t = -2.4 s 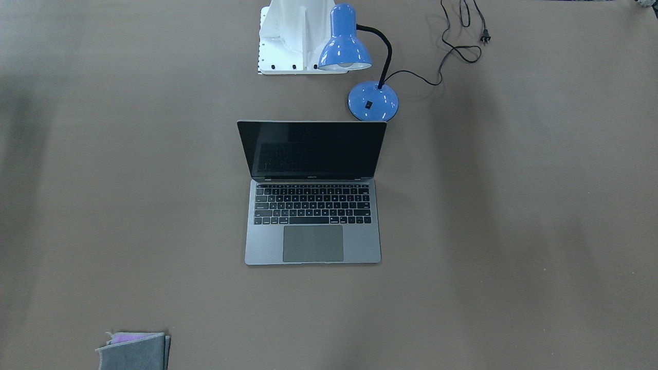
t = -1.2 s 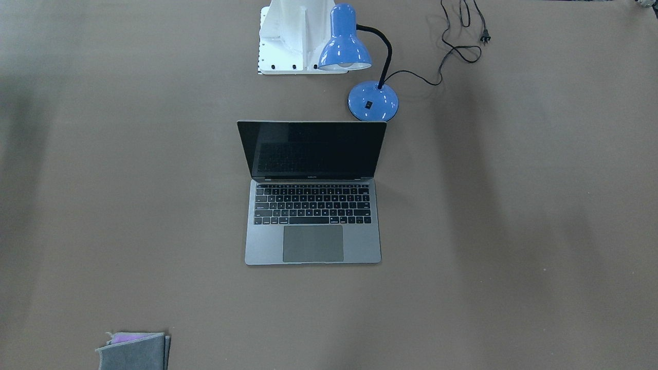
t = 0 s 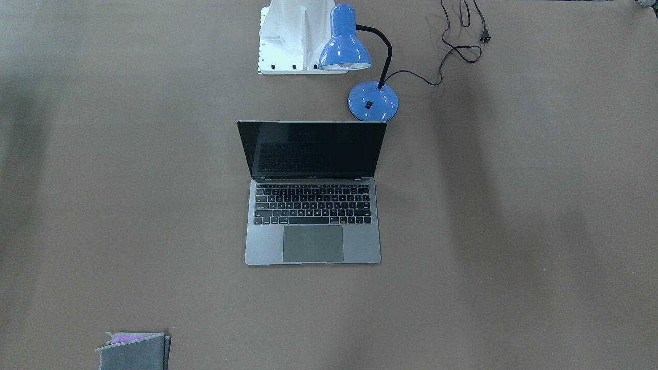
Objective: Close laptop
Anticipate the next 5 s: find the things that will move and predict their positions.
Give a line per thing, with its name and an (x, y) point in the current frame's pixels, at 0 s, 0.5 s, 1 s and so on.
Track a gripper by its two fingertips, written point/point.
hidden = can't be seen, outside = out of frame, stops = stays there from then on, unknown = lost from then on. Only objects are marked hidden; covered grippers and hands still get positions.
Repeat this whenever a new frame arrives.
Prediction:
robot's left gripper: outside outside outside (643, 123)/(619, 120) (530, 123)/(530, 123) (432, 114)/(432, 114) (394, 104)/(394, 104) (366, 115)/(366, 115) (367, 126)/(367, 126) (367, 140)/(367, 140) (370, 149)/(370, 149)
robot's right gripper: outside outside outside (1, 160)/outside (112, 136)/(80, 142) (185, 109)/(173, 111) (234, 97)/(234, 97) (242, 108)/(242, 108) (250, 125)/(250, 125) stops

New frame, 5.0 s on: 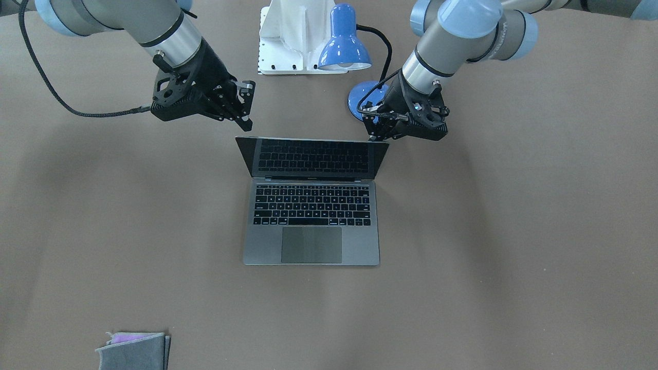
silver laptop: (311, 200) (311, 208) (311, 216) (311, 220) stops
robot's left gripper: (370, 149)/(370, 149) (367, 158)/(367, 158) (371, 189)/(371, 189) (372, 223)/(372, 223) (370, 242)/(370, 242) (372, 256)/(372, 256) (373, 264)/(373, 264) (436, 259)/(420, 258) (593, 201)/(548, 195) outside/(622, 143) outside/(654, 130)
robot's right gripper: (249, 129)/(249, 129) (248, 143)/(248, 143) (249, 166)/(249, 166) (256, 215)/(256, 215) (267, 251)/(267, 251) (260, 260)/(260, 260) (261, 260)/(261, 260) (208, 264)/(198, 263) (34, 226)/outside outside outside

